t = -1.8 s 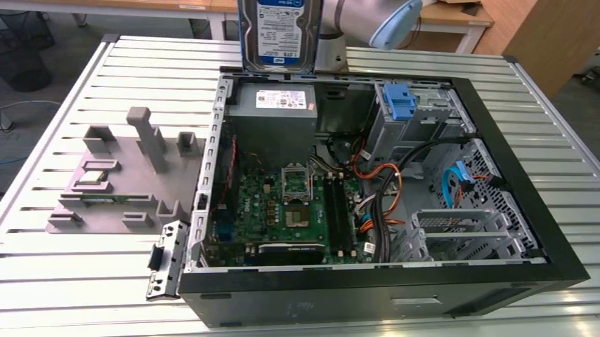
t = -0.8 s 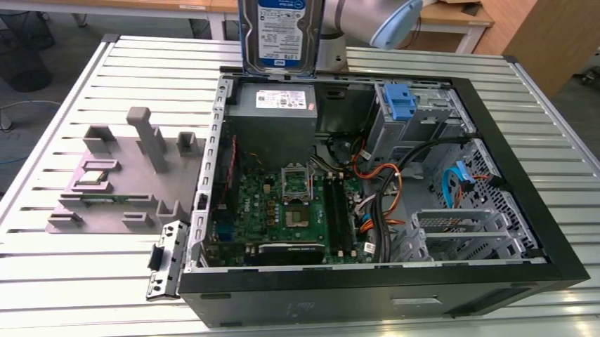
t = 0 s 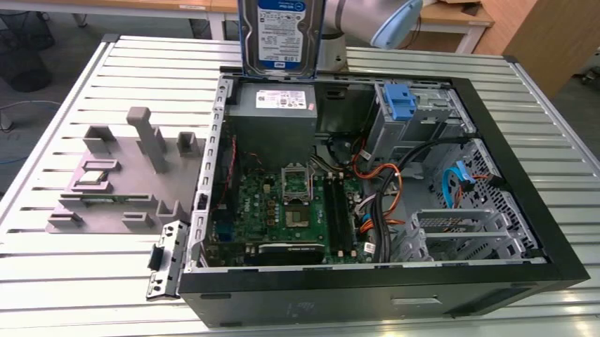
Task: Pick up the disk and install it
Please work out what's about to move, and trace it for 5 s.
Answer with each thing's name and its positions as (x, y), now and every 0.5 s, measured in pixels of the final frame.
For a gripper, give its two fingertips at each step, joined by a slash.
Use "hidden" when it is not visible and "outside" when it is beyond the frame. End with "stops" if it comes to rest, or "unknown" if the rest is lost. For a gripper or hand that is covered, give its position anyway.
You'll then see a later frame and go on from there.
hard drive in blue caddy: (281, 25) (281, 28) (282, 31) (283, 33) (289, 33) (296, 33) (302, 34) stops
gripper: outside outside outside/(278, 3) outside/(279, 4) outside/(284, 4) outside/(292, 5) outside/(300, 5) stops

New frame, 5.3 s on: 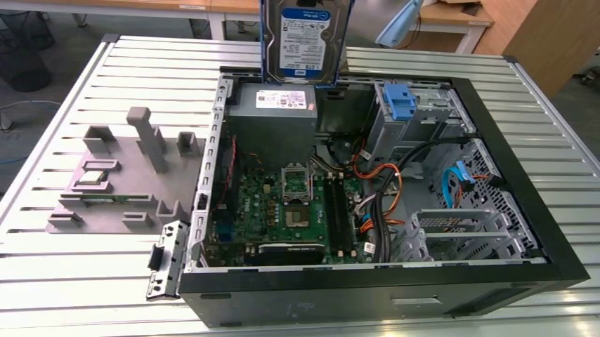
hard drive in blue caddy: (305, 33) (305, 35) (305, 36) (306, 37) (306, 37) (306, 39) (306, 41) stops

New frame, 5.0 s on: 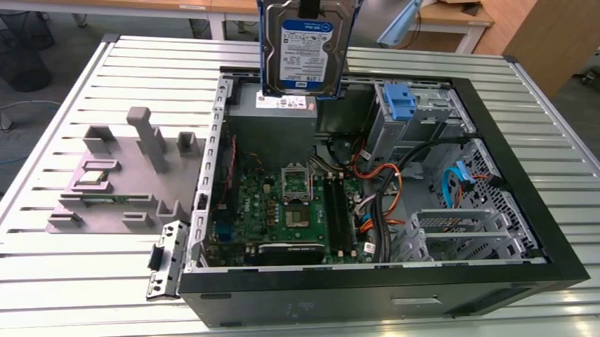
hard drive in blue caddy: (307, 45) (307, 48) (307, 52) (308, 59) (309, 66) (310, 73) (311, 80) (312, 88) (313, 97) (314, 107) (315, 116)
gripper: (304, 5)/(304, 17) (304, 7)/(305, 19) (305, 11)/(305, 24) (305, 17)/(306, 31) (306, 25)/(307, 39) (307, 32)/(308, 47) (308, 40)/(309, 56) (309, 48)/(310, 64) (310, 56)/(311, 74) (311, 66)/(312, 84) (312, 75)/(313, 95)

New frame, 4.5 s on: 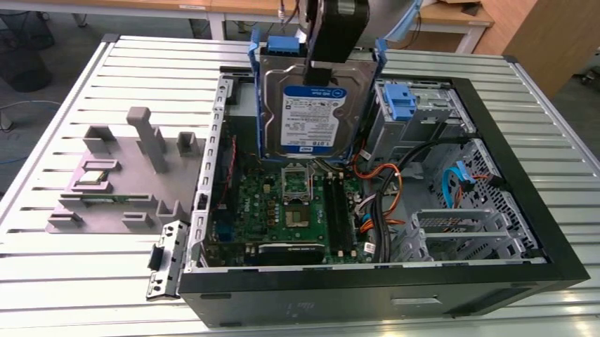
hard drive in blue caddy: (314, 107) (315, 116) (316, 125) (317, 129) (317, 129) (317, 131) (317, 133) (318, 136) (318, 139) (318, 144) (326, 145)
gripper: (311, 66)/(312, 84) (312, 75)/(313, 95) (313, 83)/(314, 103) (314, 86)/(315, 107) (314, 87)/(315, 107) (314, 88)/(315, 109) (314, 91)/(316, 112) (315, 94)/(316, 115) (315, 97)/(316, 119) (316, 101)/(317, 124) (322, 102)/(323, 124)

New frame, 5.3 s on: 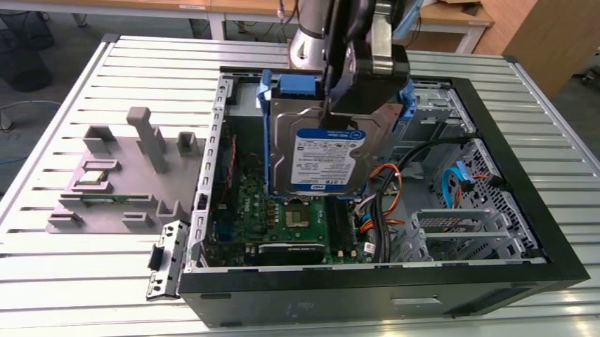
hard drive in blue caddy: (331, 145) (343, 145) (352, 145) (357, 145) (358, 145) (362, 145) (366, 145) (369, 145) (370, 144) stops
gripper: (328, 102)/(330, 124) (341, 103)/(344, 125) (352, 103)/(356, 125) (354, 103)/(357, 125) (354, 103)/(358, 125) (357, 103)/(360, 125) (364, 103)/(368, 125) (366, 103)/(370, 125) (366, 103)/(370, 125) (367, 98)/(371, 121) (367, 97)/(372, 119)

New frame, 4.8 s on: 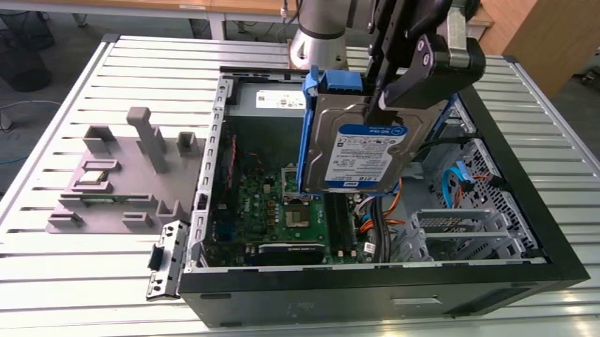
hard drive in blue caddy: (371, 140) (371, 140) (373, 140) (376, 140) (380, 140) (383, 140) (387, 140) (392, 140) (395, 140) stops
gripper: (367, 97)/(372, 119) (367, 97)/(372, 119) (368, 97)/(372, 119) (374, 97)/(379, 119) (379, 97)/(384, 119) (379, 97)/(384, 119) (382, 97)/(388, 119) (388, 97)/(393, 119) (390, 97)/(395, 119) stops

